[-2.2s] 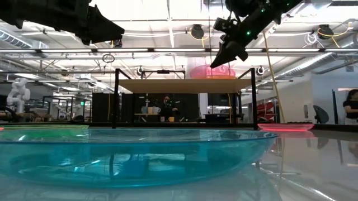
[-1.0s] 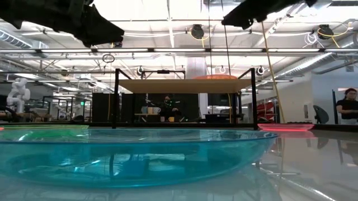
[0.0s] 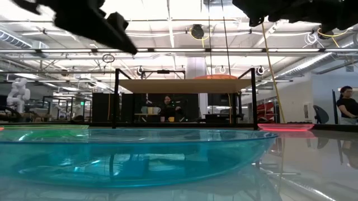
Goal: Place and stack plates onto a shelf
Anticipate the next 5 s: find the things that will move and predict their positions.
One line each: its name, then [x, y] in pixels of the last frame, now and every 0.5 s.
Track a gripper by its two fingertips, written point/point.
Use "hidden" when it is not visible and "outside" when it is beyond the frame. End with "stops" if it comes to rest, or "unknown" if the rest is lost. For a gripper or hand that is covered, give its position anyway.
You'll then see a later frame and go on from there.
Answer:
translucent blue plate: [124, 156] [124, 156] [124, 156] [124, 156] [108, 149] [152, 83] [193, 33] [203, 32] [201, 42] [209, 55] [211, 64]
robot's left gripper: [135, 52]/[120, 45] [113, 94]/[94, 74] [121, 124]/[110, 108] [118, 140]/[107, 128] [118, 132]/[117, 131] [170, 56]/[170, 56] [183, 22]/[183, 22] [185, 25]/[185, 25] [186, 48]/[186, 48] [195, 61]/[195, 61] [197, 69]/[198, 67]
robot's right gripper: outside/[232, 1] outside/[232, 1] outside outside outside outside outside outside outside outside outside

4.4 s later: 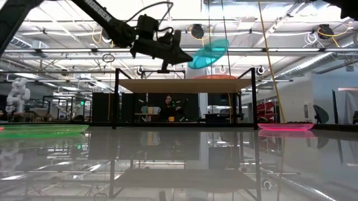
translucent blue plate: [208, 54] [211, 62] [213, 71] [215, 78] stops
robot's left gripper: [193, 59]/[193, 59] [197, 68]/[198, 66] [193, 62]/[195, 56] [177, 22]/[179, 15] [148, 13]/[149, 6] [141, 27]/[141, 21] [141, 25]/[141, 19] stops
robot's right gripper: outside outside outside [247, 8]/[246, 11] [248, 29]/[248, 30] [246, 58]/[247, 57] [252, 78]/[254, 76] [264, 97]/[267, 96] [285, 117]/[288, 113] [292, 126]/[295, 120] [290, 124]/[293, 118]

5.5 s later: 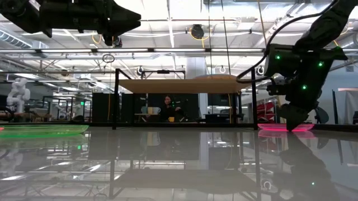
translucent pink plate: [286, 127] [286, 127] [293, 127] [296, 123] [295, 116] [293, 110] [291, 105] [263, 74] [220, 41] [191, 45] [169, 66]
robot's left gripper: [141, 23]/[141, 17] [141, 24]/[142, 17] [141, 23]/[142, 17] [141, 23]/[142, 17] [141, 23]/[142, 17] [141, 24]/[142, 17] [142, 26]/[142, 20] [142, 26]/[142, 20] [137, 15]/[136, 8] [126, 8]/[124, 1] [126, 10]/[124, 3]
robot's right gripper: [293, 131]/[297, 125] [292, 130]/[295, 126] [293, 129]/[293, 128] [290, 122]/[290, 122] [284, 108]/[284, 108] [280, 96]/[280, 96] [278, 83]/[278, 83] [273, 63]/[273, 63] [230, 6]/[230, 6] [181, 14]/[181, 14] [158, 59]/[158, 59]

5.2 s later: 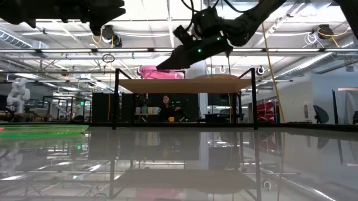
translucent green plate: [41, 131] [41, 131] [41, 131] [41, 131] [41, 131] [41, 131] [41, 131] [41, 131] [41, 131] [41, 131] [50, 111]
robot's left gripper: [126, 11]/[124, 4] [126, 11]/[124, 4] [126, 14]/[125, 7] [120, 45]/[118, 38] [84, 93]/[82, 90] [68, 75]/[61, 76] [32, 75]/[16, 80] [16, 86]/outside [11, 115]/outside [14, 130]/[0, 139] [10, 134]/[5, 137]
robot's right gripper: [158, 66]/[158, 66] [156, 65]/[156, 65] [152, 49]/[154, 50] outside/[182, 1] [228, 3]/[224, 7] [232, 2]/[229, 7] [232, 1]/[229, 7] outside/[238, 2] [246, 3]/[241, 9] stops

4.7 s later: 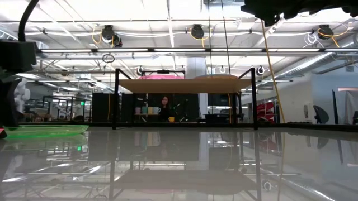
translucent green plate: [41, 131] [56, 97] [96, 53] [148, 47] [166, 68] [163, 72] [162, 75] [162, 77] stops
robot's left gripper: [14, 130]/[1, 139] [10, 118]/[10, 118] [76, 33]/[76, 33] [147, 55]/[147, 55] [158, 66]/[158, 66] [160, 66]/[158, 68] [155, 33]/[158, 34] [149, 17]/[152, 11] [146, 26]/[149, 20] [146, 26]/[149, 20] [147, 24]/[149, 17]
robot's right gripper: [246, 3]/[241, 10] [246, 3]/[241, 10] [246, 3]/[241, 10] outside/[241, 5] outside/[241, 3] outside/[242, 6] [247, 4]/[243, 10] [249, 17]/[244, 23] [239, 26]/[236, 31] [250, 3]/[244, 12] outside/[256, 11]

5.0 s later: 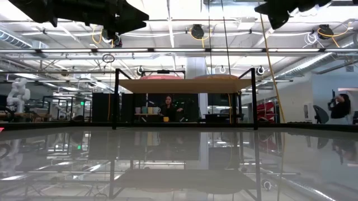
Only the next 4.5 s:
translucent blue plate: hidden hidden hidden hidden hidden hidden [354, 111] [313, 99] [245, 78] [176, 58]
robot's left gripper: [147, 24]/[149, 17] [146, 28]/[148, 20] [134, 12]/[134, 3] [130, 14]/[131, 4] [130, 10]/outside [130, 9]/outside [130, 9]/outside [129, 7]/outside [129, 3]/outside [129, 3]/outside
robot's right gripper: outside/[256, 11] [303, 45]/[290, 58] [355, 70]/[334, 85] outside outside outside outside [286, 72]/[286, 72] [212, 20]/[212, 20] [181, 44]/[181, 44]

